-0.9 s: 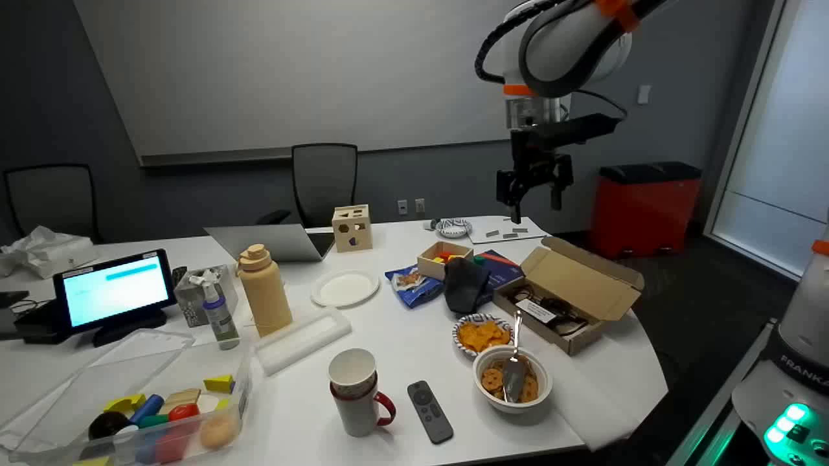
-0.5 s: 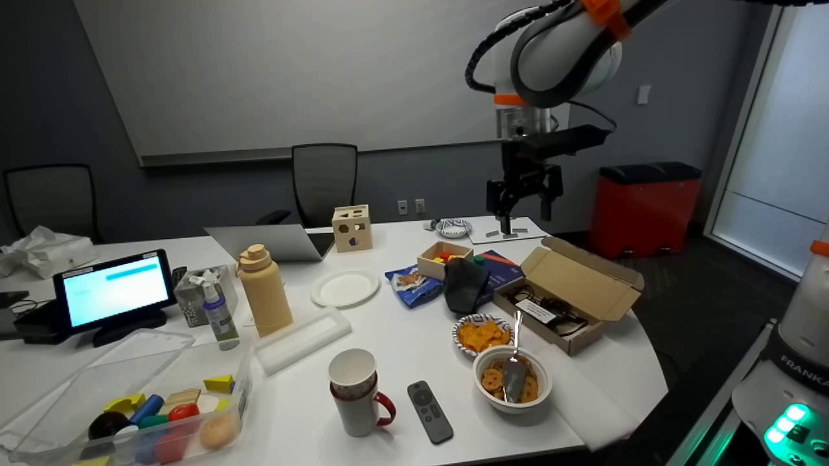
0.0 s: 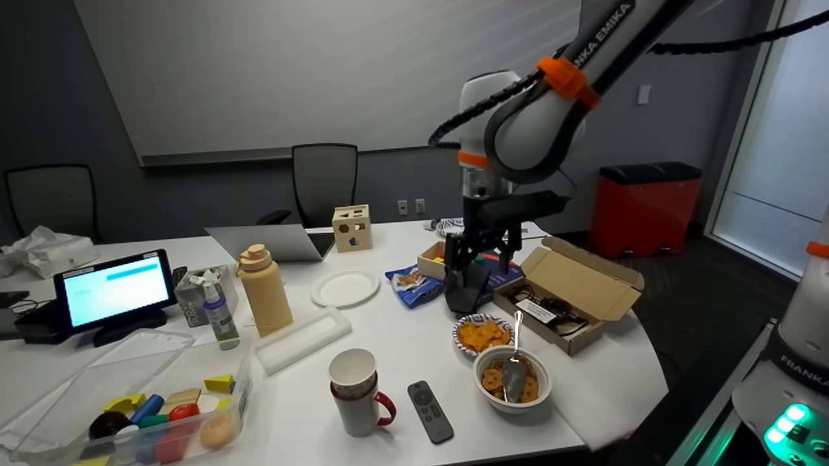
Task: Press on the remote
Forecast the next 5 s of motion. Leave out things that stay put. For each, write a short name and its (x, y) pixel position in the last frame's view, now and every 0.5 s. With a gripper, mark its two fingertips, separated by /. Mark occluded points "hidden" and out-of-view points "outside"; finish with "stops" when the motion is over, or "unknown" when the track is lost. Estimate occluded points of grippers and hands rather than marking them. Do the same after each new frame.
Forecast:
dark gray remote control: (430, 412) (430, 412) (430, 412) (430, 412) (430, 412) (430, 412) (430, 411) (432, 406) (437, 397) stops
gripper: (502, 272)/(465, 285) (485, 330)/(450, 346) (460, 349)/(426, 368) (436, 372)/(413, 386) (424, 387)/(421, 389) (425, 394)/(425, 394) (422, 392)/(422, 392) (425, 388)/(425, 389) (429, 382)/(429, 382) (430, 381)/(429, 381) (434, 373)/(434, 374)

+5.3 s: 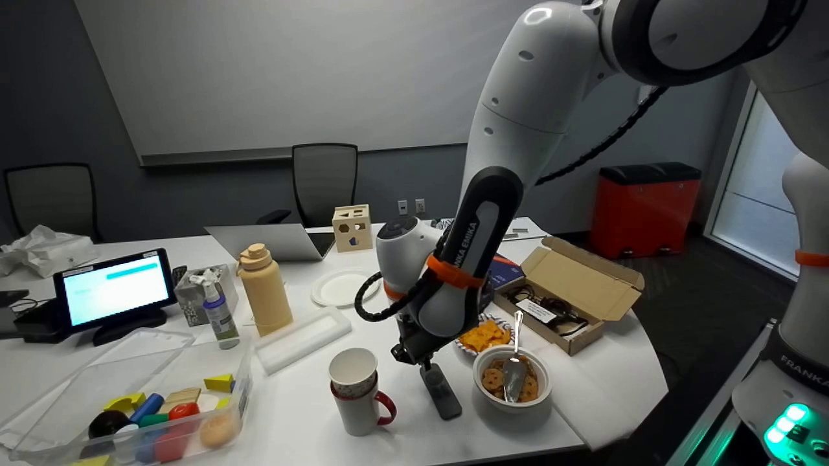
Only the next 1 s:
gripper: (427, 367)/(426, 367) (425, 338)/(410, 349) (433, 324)/(398, 348)

